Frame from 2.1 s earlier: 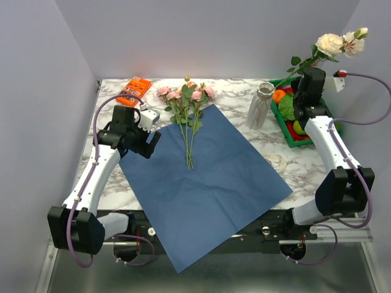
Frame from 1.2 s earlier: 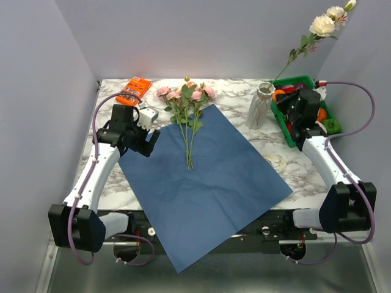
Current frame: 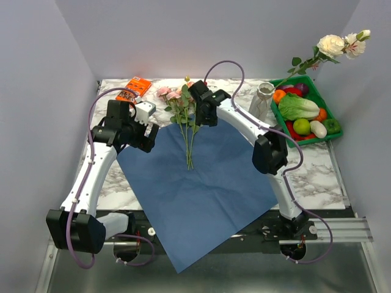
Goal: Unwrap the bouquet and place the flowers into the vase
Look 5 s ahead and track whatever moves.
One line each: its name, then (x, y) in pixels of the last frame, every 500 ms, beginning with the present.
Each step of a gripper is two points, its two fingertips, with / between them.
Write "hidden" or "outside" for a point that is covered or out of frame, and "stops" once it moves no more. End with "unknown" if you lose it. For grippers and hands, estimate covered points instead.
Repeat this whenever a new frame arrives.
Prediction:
pink rose stem: (199, 117) (199, 117) (199, 117) (203, 122) (213, 130) (216, 132) (213, 131) (213, 130) (212, 130) (217, 120) (246, 61)
blue wrapping paper: (201, 183) (201, 183) (201, 183) (202, 185) (203, 189) stops
robot's right gripper: (200, 126)/(209, 126) (189, 137)/(197, 137) (191, 145)/(194, 145) (204, 154)/(204, 154) (206, 156)/(216, 156) (217, 134)/(226, 135) (215, 134)/(224, 134) (209, 126)/(217, 127) (208, 133)/(214, 133) (210, 136)/(211, 136) (218, 81)/(218, 81)

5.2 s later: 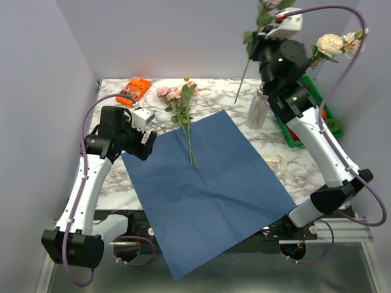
pink rose stem: (258, 37) (265, 36) (272, 35) (271, 42) (266, 54) (260, 65) (258, 70) stops
peach rose stem: (189, 114) (189, 114) (189, 114) (189, 114) (189, 114) (189, 114) (189, 114) (189, 114) (188, 114) (188, 98) (206, 50)
robot's right gripper: (255, 33)/(255, 33) (279, 22)/(279, 22) (271, 43)/(271, 43) (256, 49)/(280, 50) (213, 69)/(238, 65) (178, 121)/(197, 114) (183, 127)/(192, 125) (185, 125)/(194, 122) (187, 134)/(191, 133) (194, 132)/(194, 132) (196, 83)/(196, 83)

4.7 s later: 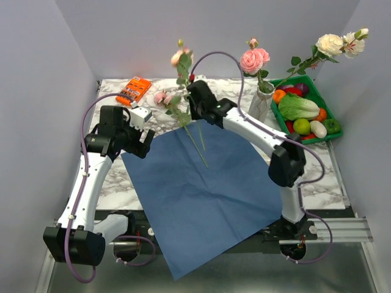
peach rose stem: (189, 87) (217, 26) (300, 17) (290, 23) (283, 31) (276, 54) (277, 60) stops
robot's right gripper: (194, 113)/(194, 113) (221, 58)/(221, 58) (293, 36)/(293, 36) (281, 44)/(281, 44) (275, 53)/(275, 53) (270, 70)/(279, 71) (246, 86)/(267, 84) (184, 120)/(200, 112) (178, 142)/(191, 135) (186, 142)/(196, 137) (188, 142)/(194, 140)

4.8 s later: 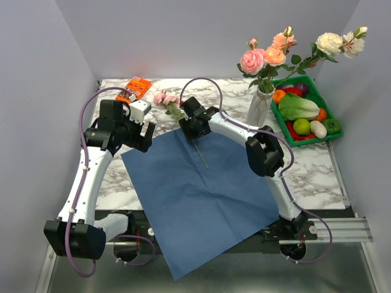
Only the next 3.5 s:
pink rose stem: (181, 121) (181, 121) (188, 58) (226, 39) (270, 36) (295, 36) (284, 49) (277, 62)
robot's right gripper: (187, 142)/(196, 138) (191, 141)/(191, 141) (192, 94)/(192, 94) (253, 60)/(253, 60) (291, 55)/(291, 55) (280, 56)/(280, 56) (276, 61)/(278, 61) (266, 73)/(290, 74)

